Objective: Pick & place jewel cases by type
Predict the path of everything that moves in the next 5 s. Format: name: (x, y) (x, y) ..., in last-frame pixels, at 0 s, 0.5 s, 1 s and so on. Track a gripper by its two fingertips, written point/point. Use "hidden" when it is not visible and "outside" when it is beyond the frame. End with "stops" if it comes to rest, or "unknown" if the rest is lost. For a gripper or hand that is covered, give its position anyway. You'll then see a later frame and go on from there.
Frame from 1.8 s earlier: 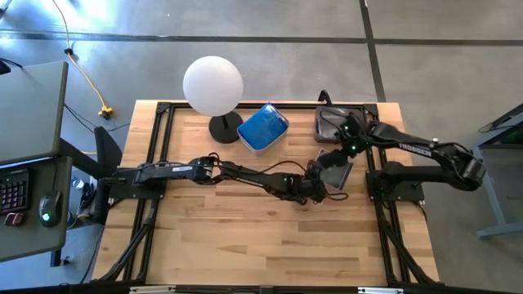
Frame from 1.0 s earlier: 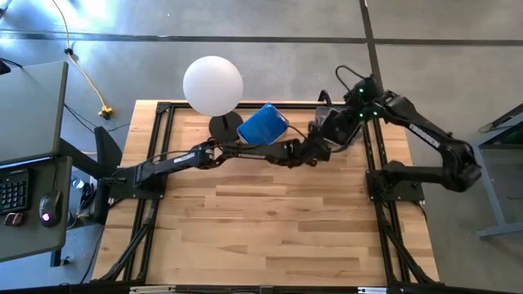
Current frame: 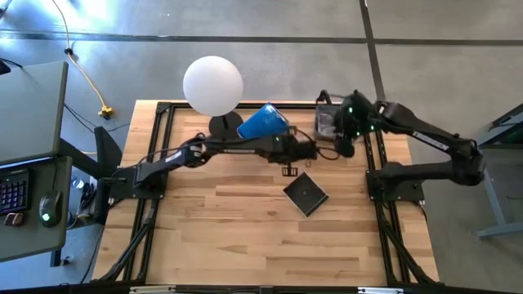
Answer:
black jewel case: (306, 194) (306, 194) (306, 195) (307, 196) (307, 197) (308, 198) (310, 200) (310, 203) (309, 208) (309, 214) (311, 222)
robot's left gripper: (294, 145)/(294, 147) (278, 177)/(278, 179) (288, 174)/(289, 175) (292, 172)/(293, 173) (297, 184)/(298, 185) (297, 186)/(299, 187) (298, 188)/(299, 189) (300, 190)/(301, 191) (301, 193)/(302, 194) (302, 197)/(303, 198) (299, 211)/(300, 212)
robot's right gripper: (330, 141)/(332, 133) (336, 170)/(338, 161) (325, 202)/(325, 195) (328, 211)/(326, 202) (323, 209)/(321, 199) (323, 208)/(322, 198) (324, 210)/(322, 201) (325, 213)/(323, 204) (323, 214)/(321, 205) (322, 225)/(318, 216) (328, 233)/(324, 222)

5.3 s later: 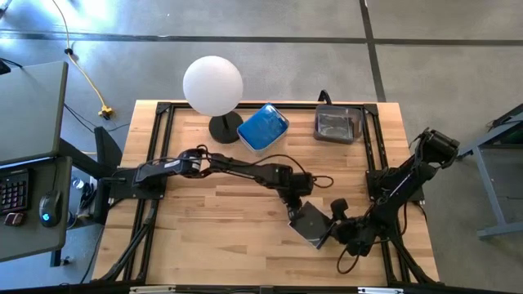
black jewel case: (311, 225) (312, 225) (310, 228) (310, 231) (310, 233) (309, 236) (311, 240) (315, 248) (313, 250) (311, 246) (313, 250)
robot's left gripper: (295, 214)/(296, 216) (294, 215)/(295, 217) (295, 214)/(296, 216) (294, 219)/(294, 221) (293, 221)/(292, 223) (295, 228)/(294, 230) (305, 238)/(305, 240) (306, 238)/(305, 240) (311, 237)/(311, 239) (313, 237)/(312, 239) (303, 226)/(303, 228)
robot's right gripper: (329, 231)/(325, 221) (329, 231)/(326, 220) (330, 235)/(327, 223) (328, 236)/(325, 224) (329, 235)/(326, 223) (326, 236)/(322, 224) (323, 226)/(319, 215) (322, 238)/(316, 227) (320, 243)/(314, 232) (319, 243)/(314, 236) (321, 247)/(321, 246)

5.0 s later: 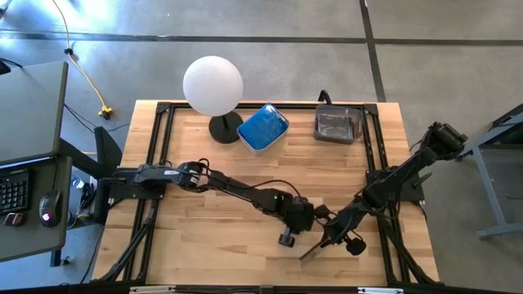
black jewel case: (313, 250) (312, 249) (299, 229) (289, 192) (300, 157) (320, 128) (334, 119) (336, 121) stops
robot's left gripper: (303, 226)/(303, 228) (285, 194)/(285, 197) (267, 156)/(268, 158) (260, 148)/(261, 151) (260, 151)/(261, 153) (260, 151)/(261, 153) (260, 152)/(261, 154) (259, 152)/(259, 154) (252, 149)/(252, 152) (223, 141)/(224, 143) (222, 171)/(223, 174)
robot's right gripper: (321, 247)/(321, 246) (320, 246)/(319, 245) (306, 229)/(306, 228) (294, 188)/(294, 187) (299, 155)/(300, 154) (323, 127)/(324, 126) (335, 127)/(335, 126) (339, 131)/(340, 129) (333, 135)/(338, 128) (325, 126)/(331, 117) (343, 147)/(346, 137)

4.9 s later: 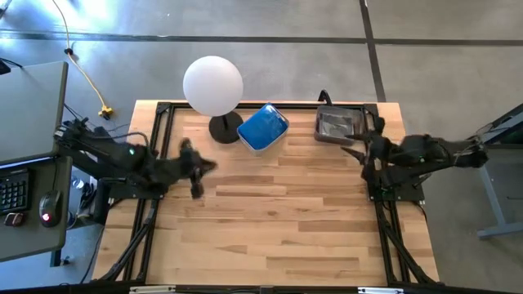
robot's left gripper: (214, 158)/(215, 160) (208, 166)/(208, 168) (205, 168)/(205, 170) (209, 178)/(209, 180) stops
robot's right gripper: (341, 146)/(344, 136) (344, 154)/(346, 144) (329, 168)/(331, 158) stops

